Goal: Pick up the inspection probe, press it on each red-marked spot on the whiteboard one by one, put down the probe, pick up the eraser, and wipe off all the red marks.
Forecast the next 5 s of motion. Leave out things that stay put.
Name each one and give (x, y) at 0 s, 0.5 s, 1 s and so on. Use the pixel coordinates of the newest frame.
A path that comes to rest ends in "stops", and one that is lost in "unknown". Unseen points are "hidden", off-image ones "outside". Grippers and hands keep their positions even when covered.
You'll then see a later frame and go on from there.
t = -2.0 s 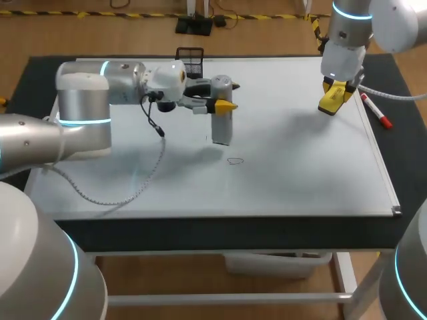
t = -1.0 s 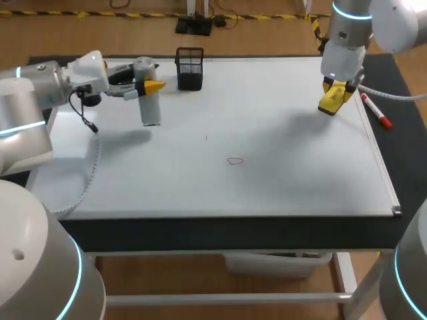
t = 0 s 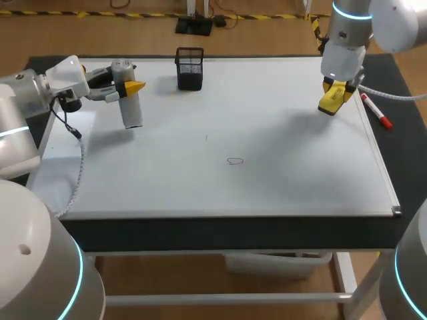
yellow whiteboard eraser: (334, 96) (324, 103) (296, 117) (264, 131) (240, 141) (228, 150) (227, 151) (225, 154) (223, 159) (228, 161) (237, 161)
robot's right gripper: (338, 95) (327, 101) (297, 114) (264, 128) (240, 140) (227, 148) (227, 148) (226, 148) (222, 157) (226, 158) (238, 160)

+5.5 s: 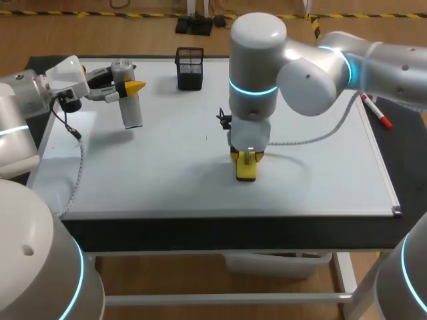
yellow whiteboard eraser: (247, 162) (251, 151) (252, 147) (251, 136) (248, 117) (247, 99) (245, 88) (242, 84) (240, 82) stops
robot's right gripper: (247, 159) (253, 143) (253, 143) (251, 135) (248, 116) (249, 93) (246, 83) (243, 81) (242, 80) (239, 78) (239, 78)

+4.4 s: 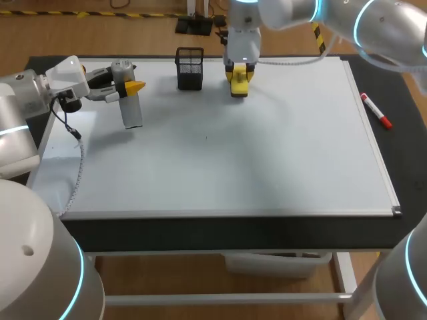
gray inspection probe: (127, 93) (127, 93) (127, 93) (127, 93) (127, 93) (127, 93) (127, 93) (127, 94) (128, 94) (129, 95) (136, 80)
robot's left gripper: (134, 74) (134, 74) (134, 74) (134, 74) (134, 75) (134, 75) (134, 74) (134, 75) (134, 74) (134, 74) (143, 68)
robot's right gripper: (240, 78) (239, 78) (239, 78) (240, 76) (248, 72) (260, 61) (280, 50) (297, 38) stops

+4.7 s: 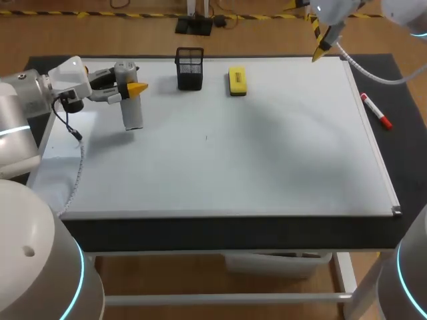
gray inspection probe: (129, 95) (140, 70) (151, 44) (158, 18) (176, 15) (184, 21) (186, 27) (188, 34) (190, 42) (190, 46) (189, 50)
robot's left gripper: (136, 76) (149, 56) (159, 25) (166, 0) outside (193, 3) (196, 11) (197, 18) (198, 25) (198, 29) (198, 34)

